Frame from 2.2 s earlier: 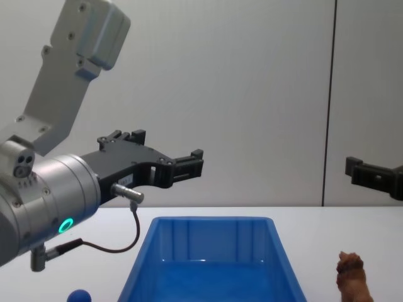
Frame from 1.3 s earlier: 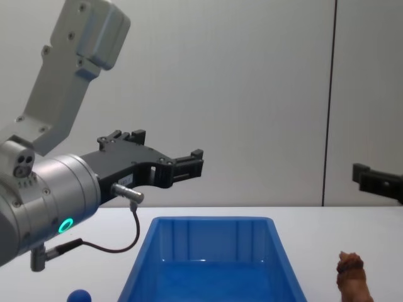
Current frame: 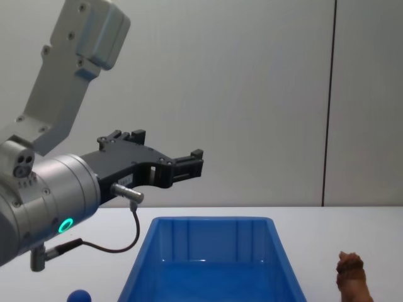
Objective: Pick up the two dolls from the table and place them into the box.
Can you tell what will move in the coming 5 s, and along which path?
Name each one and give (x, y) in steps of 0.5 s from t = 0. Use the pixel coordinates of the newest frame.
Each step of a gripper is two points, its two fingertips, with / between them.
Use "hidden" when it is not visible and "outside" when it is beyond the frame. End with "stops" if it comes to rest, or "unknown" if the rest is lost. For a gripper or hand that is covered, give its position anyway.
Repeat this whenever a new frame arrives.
pink toy pig: hidden hidden hidden (402, 254) (357, 202) (265, 229) (190, 298) (173, 301) stops
right gripper: outside outside outside outside (347, 213)/(362, 204) (262, 200)/(284, 192) (212, 209)/(247, 197) (241, 218)/(283, 203) (304, 232)/(349, 217) (332, 255)/(379, 242) (336, 270)/(372, 262)

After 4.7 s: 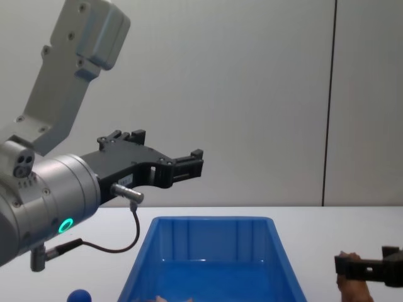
brown toy lion: (355, 287) (355, 287) (352, 282) (334, 243) (273, 200) (237, 238) (201, 276) stops
left gripper: (140, 135)/(198, 155) (140, 135)/(198, 155) (140, 135)/(198, 155) (140, 135)/(198, 155) (140, 135)/(198, 155) (140, 135)/(198, 155) (140, 135)/(198, 155) (105, 158)/(165, 178) (71, 181)/(132, 202) (43, 215)/(105, 237) (36, 258)/(96, 280)
right gripper: (339, 264)/(387, 254) (334, 273)/(361, 268) (331, 271)/(350, 268) (314, 225)/(332, 223) (254, 183)/(272, 181) (246, 191)/(275, 185) (238, 198)/(278, 189) (260, 202)/(299, 190) (281, 205)/(320, 191) (295, 208)/(333, 192) (296, 208)/(334, 192)

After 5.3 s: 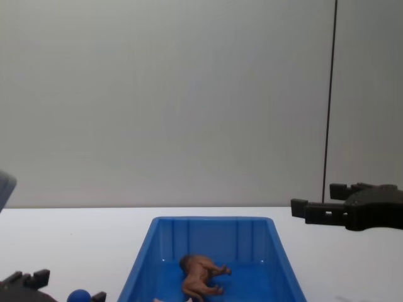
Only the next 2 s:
blue round-headed toy: (79, 301) (79, 301) (91, 263) (102, 223) (109, 199)
left gripper: (43, 276)/(100, 298) (52, 296)/(105, 301) (69, 258)/(113, 265) (86, 219)/(121, 229) (96, 196)/(127, 207)

